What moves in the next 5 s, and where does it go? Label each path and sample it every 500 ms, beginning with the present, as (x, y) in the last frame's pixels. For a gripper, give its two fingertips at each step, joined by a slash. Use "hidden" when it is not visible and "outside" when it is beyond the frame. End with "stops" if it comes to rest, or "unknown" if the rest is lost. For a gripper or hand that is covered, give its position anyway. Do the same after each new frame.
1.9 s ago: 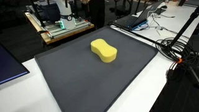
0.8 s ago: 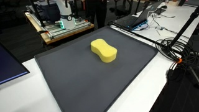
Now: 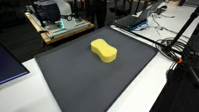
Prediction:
gripper: (81, 6)/(91, 5) (95, 10)/(102, 9) (97, 11)/(103, 10) (106, 14)/(112, 13) (114, 19)/(121, 19) (118, 21)/(127, 22) (119, 23)/(131, 25) (116, 25)/(132, 28) (107, 32)/(125, 32) (99, 34)/(115, 29) (91, 34)/(106, 28)

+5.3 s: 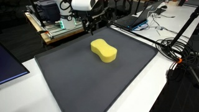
gripper: (92, 34)/(106, 28) (85, 42)/(99, 32) (77, 49)/(88, 39) (75, 45)/(85, 35) (69, 41)/(79, 32) (72, 32)/(81, 24) (78, 26)/(88, 19) (83, 23)/(94, 19) (86, 20)/(97, 16) (87, 19)/(99, 16) (98, 20)/(108, 16)

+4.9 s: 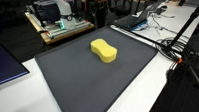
gripper: (95, 19)/(106, 15) (103, 25)/(111, 22) (107, 32)/(114, 29) (107, 33)/(114, 30) (106, 39)/(113, 37) (109, 43)/(115, 42) (108, 48)/(115, 48) (107, 52)/(113, 52) (107, 53)/(111, 53) (108, 53)/(110, 53) (109, 50)/(110, 50)

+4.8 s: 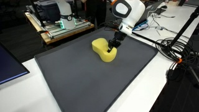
yellow sponge: (104, 50) (105, 44) (104, 41) (102, 42) (100, 43) (100, 45) (101, 47) stops
gripper: (109, 52)/(110, 52) (109, 46)/(110, 46) (109, 43)/(110, 43) (106, 45)/(107, 45) (104, 46)/(105, 46) (103, 47)/(107, 47) (106, 38)/(112, 38) (109, 32)/(115, 32) (110, 33)/(116, 33) (111, 35)/(116, 35) (112, 39)/(116, 39)

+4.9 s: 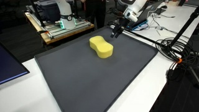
gripper: (112, 37)/(116, 38) (114, 42)/(116, 43) (116, 43)/(117, 44) (116, 43)/(118, 44) (114, 43)/(119, 43) (111, 39)/(118, 39) (103, 37)/(114, 35) (100, 36)/(111, 35) (96, 38)/(108, 36) (85, 44)/(98, 40) (83, 51)/(95, 46)

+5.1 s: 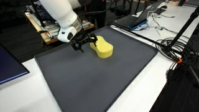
gripper: (83, 52)/(95, 46) (83, 52)/(93, 46) (81, 47)/(90, 41) (79, 41)/(87, 36) (81, 34)/(90, 32) (86, 29)/(95, 29) (84, 24)/(95, 24) (86, 25)/(98, 23) (90, 38)/(101, 32) (92, 51)/(100, 42) (95, 56)/(102, 46)

